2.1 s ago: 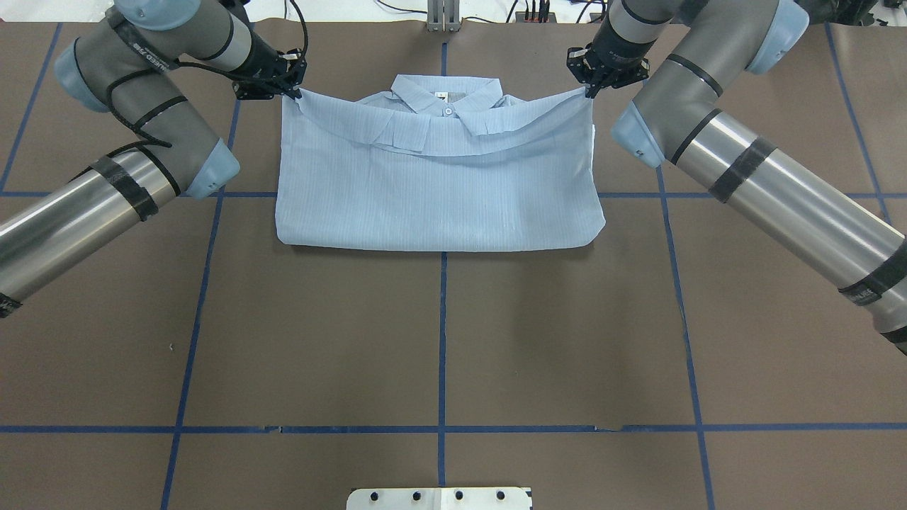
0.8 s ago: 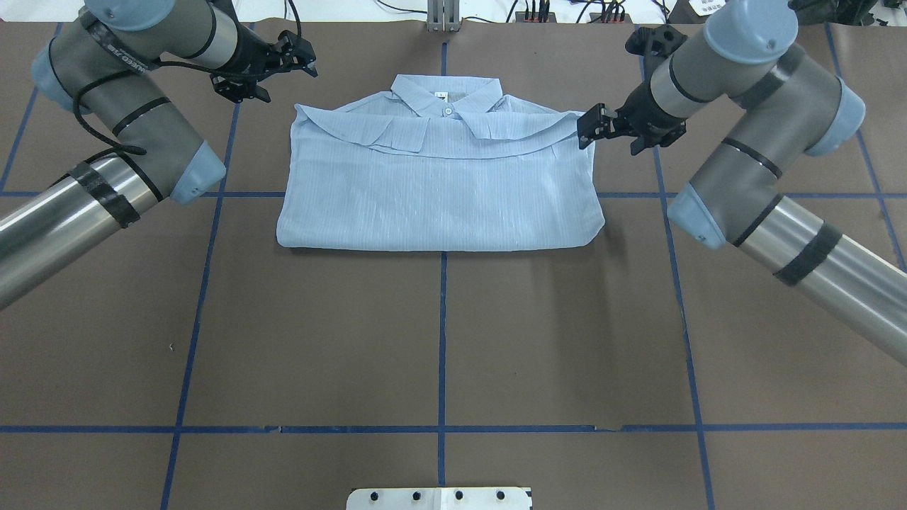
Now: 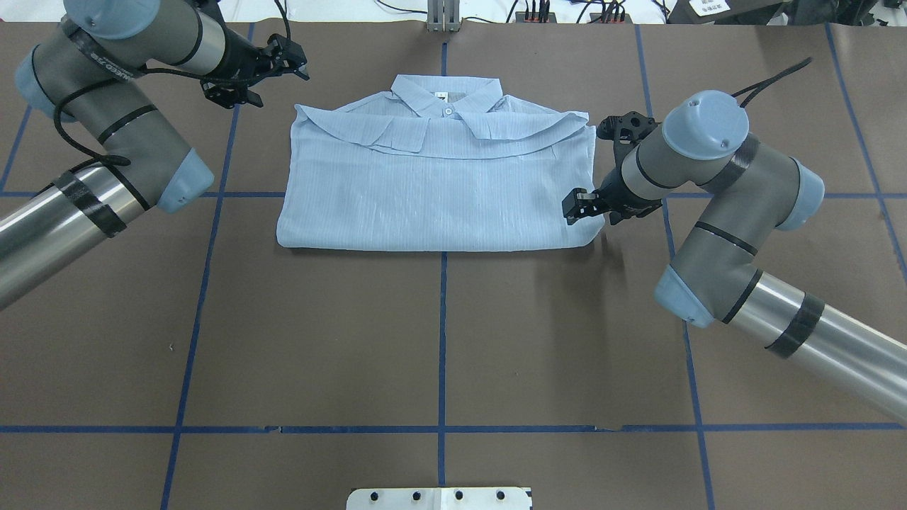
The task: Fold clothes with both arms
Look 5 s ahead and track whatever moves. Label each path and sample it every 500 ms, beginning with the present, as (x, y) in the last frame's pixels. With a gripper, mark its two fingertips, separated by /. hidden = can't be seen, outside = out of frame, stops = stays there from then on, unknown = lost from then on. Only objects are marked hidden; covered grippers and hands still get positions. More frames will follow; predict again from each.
light blue collared shirt: (439, 173) (439, 173) (481, 204) (536, 262) (563, 317) (565, 327) stops
robot's left gripper: (262, 101)/(305, 77) (258, 105)/(300, 81) (250, 109)/(292, 85) (237, 110)/(279, 84) (230, 111)/(272, 84) (263, 139)/(305, 114) (338, 220)/(383, 196) (370, 276)/(413, 258) (373, 294)/(414, 278) (372, 296)/(409, 282) (393, 289)/(397, 288)
robot's right gripper: (568, 221)/(609, 221) (586, 229)/(593, 229) (627, 262)/(628, 262) (685, 369)/(686, 369) (669, 499)/(670, 498) (624, 460)/(658, 435) (605, 351)/(648, 330) (609, 312)/(653, 295) stops

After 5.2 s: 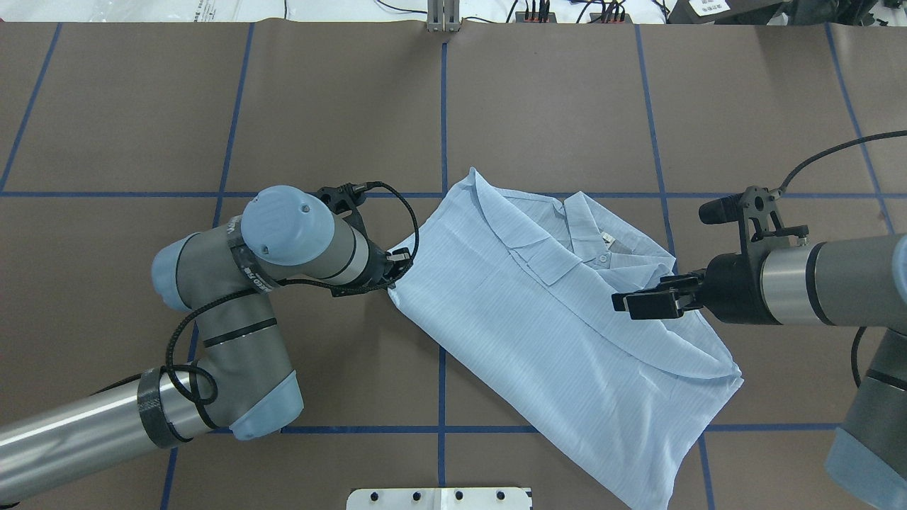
light blue collared shirt: (567, 327) (508, 302) (454, 248) (438, 230) (435, 226) stops
robot's left gripper: (389, 282)/(389, 282) (350, 209)/(351, 209) (350, 106)/(351, 106) (351, 76)/(353, 75) (333, 77)/(366, 68) (294, 108)/(341, 97) (272, 133)/(324, 121) (273, 145)/(327, 132) (275, 149)/(329, 137) (287, 166)/(340, 152) (300, 180)/(353, 167)
robot's right gripper: (613, 302)/(657, 286) (616, 296)/(661, 281) (616, 289)/(661, 274) (602, 280)/(647, 267) (586, 271)/(633, 259) (519, 252)/(572, 242) (458, 277)/(511, 261) (450, 315)/(499, 294) (455, 327)/(502, 306) (468, 320)/(514, 298) (508, 305)/(555, 282)

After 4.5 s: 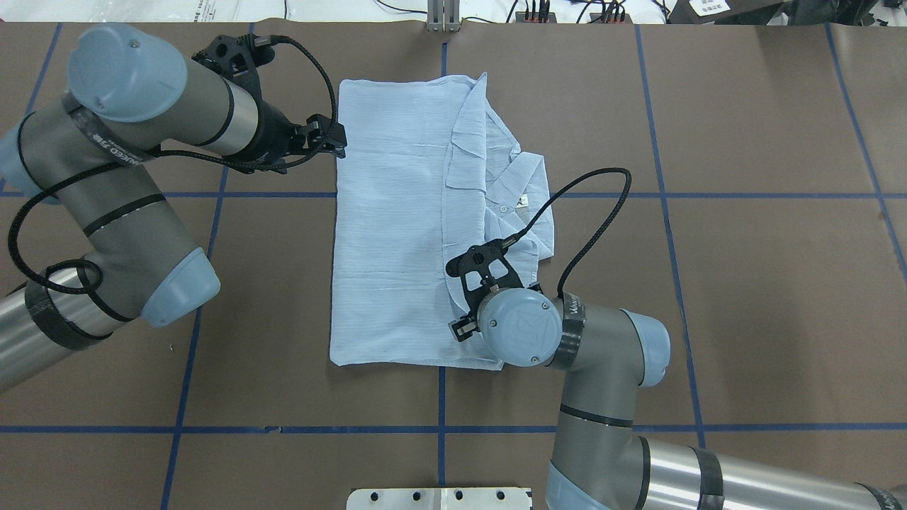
robot's left gripper: (287, 166)/(340, 152) (300, 180)/(353, 167) (306, 190)/(359, 177) (307, 191)/(360, 178) (332, 256)/(383, 236) (334, 332)/(381, 305) (325, 349)/(371, 323) (327, 360)/(369, 338) (331, 364)/(365, 346) (346, 357)/(351, 355) (349, 362)/(350, 362)
robot's right gripper: (468, 320)/(514, 298) (508, 305)/(555, 282) (572, 316)/(621, 293) (526, 286)/(575, 262) (500, 295)/(553, 279) (490, 296)/(546, 288) (490, 294)/(546, 287) (491, 294)/(547, 286) (492, 292)/(548, 285) (492, 292)/(548, 284) (487, 298)/(544, 298)

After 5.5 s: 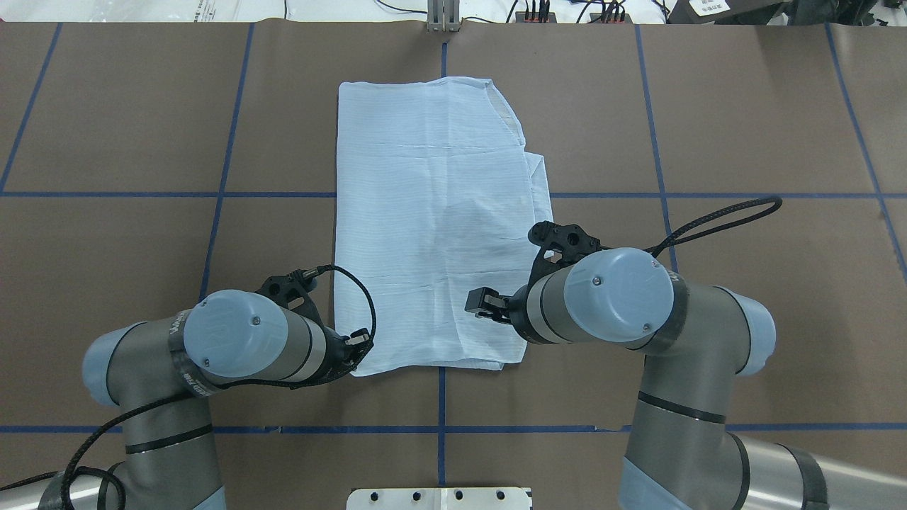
light blue collared shirt: (435, 225) (435, 225) (435, 225) (435, 225) (435, 225) (435, 225) (435, 225) (435, 225) (435, 228) (436, 255) (437, 281)
robot's right gripper: (480, 312)/(535, 329) (477, 316)/(528, 341) (474, 328)/(524, 353) (462, 339)/(511, 363) (462, 344)/(511, 368) (463, 352)/(512, 375) (463, 354)/(510, 376) (472, 358)/(497, 370) (483, 359)/(485, 360) (483, 352)/(484, 352) (491, 375)/(492, 376)

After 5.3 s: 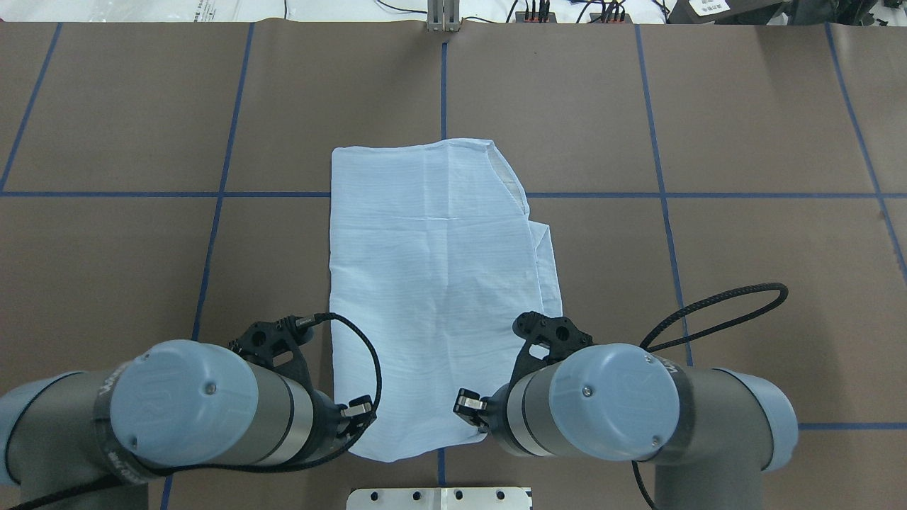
light blue collared shirt: (438, 299) (439, 330) (439, 300) (441, 281) (438, 271) (438, 265) (438, 260) stops
robot's left gripper: (348, 433)/(348, 433) (349, 470)/(349, 469) (344, 391)/(345, 391) (331, 281)/(332, 281) (331, 239)/(331, 239) (339, 225)/(339, 225) (350, 205)/(350, 205) (350, 196)/(350, 196) (347, 195)/(350, 193) (303, 171)/(344, 146) (245, 153)/(297, 134)
robot's right gripper: (483, 424)/(485, 425) (481, 456)/(482, 457) (482, 383)/(483, 383) (479, 308)/(480, 308) (471, 237)/(472, 238) (452, 196)/(453, 196) (451, 182)/(452, 182) (455, 185)/(456, 185) (448, 186)/(467, 191) (430, 174)/(478, 190) (497, 148)/(551, 157)

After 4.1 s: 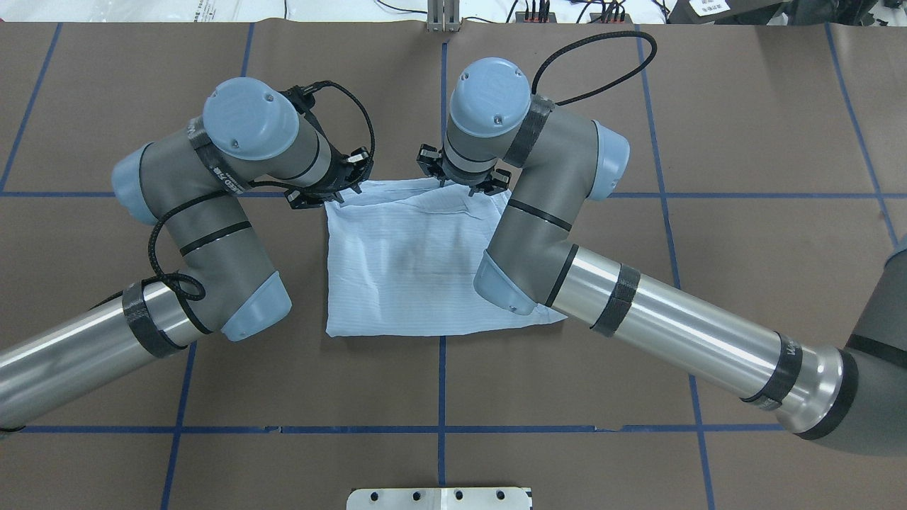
robot's left gripper: (342, 194)/(353, 188) (296, 166)/(341, 140) (225, 152)/(278, 136) (61, 141)/(123, 145) outside outside outside outside stops
robot's right gripper: (445, 184)/(468, 192) (430, 173)/(480, 189) (520, 141)/(575, 147) (688, 106)/(747, 95) (850, 125)/(902, 107) outside outside outside outside outside outside

